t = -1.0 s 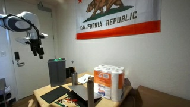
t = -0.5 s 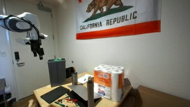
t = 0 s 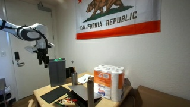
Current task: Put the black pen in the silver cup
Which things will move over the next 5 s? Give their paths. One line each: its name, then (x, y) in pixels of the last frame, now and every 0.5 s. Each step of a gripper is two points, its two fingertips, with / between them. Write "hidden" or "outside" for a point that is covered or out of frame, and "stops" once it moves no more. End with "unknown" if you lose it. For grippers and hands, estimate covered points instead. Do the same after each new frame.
black pen: (65, 98) (65, 98) (65, 98) (65, 98) (65, 98) (65, 98) (65, 98) (64, 99) (63, 98) (59, 94) (60, 86)
gripper: (46, 67)/(41, 64) (53, 76)/(48, 74) (56, 86)/(51, 83) (56, 91)/(52, 88) (56, 95)/(53, 92) (62, 100)/(58, 96) (67, 99)/(63, 96) (67, 100)/(65, 98) (65, 100)/(64, 99) (60, 95)/(59, 95) (58, 86)/(57, 86)

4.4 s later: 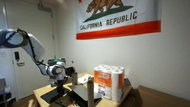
black pen: (59, 95) (60, 88) (60, 81) (61, 75) (61, 71) (67, 72) (70, 72) (73, 73) (74, 73) (74, 75) hidden
gripper: (61, 97)/(60, 97) (58, 88)/(57, 88) (62, 80)/(61, 80) (62, 76)/(62, 76) (63, 72)/(62, 72) (70, 72)/(69, 72) (76, 71)/(76, 71) (78, 72)/(78, 72) (77, 68)/(76, 68) (76, 70)/(75, 70) (76, 69)/(72, 69)

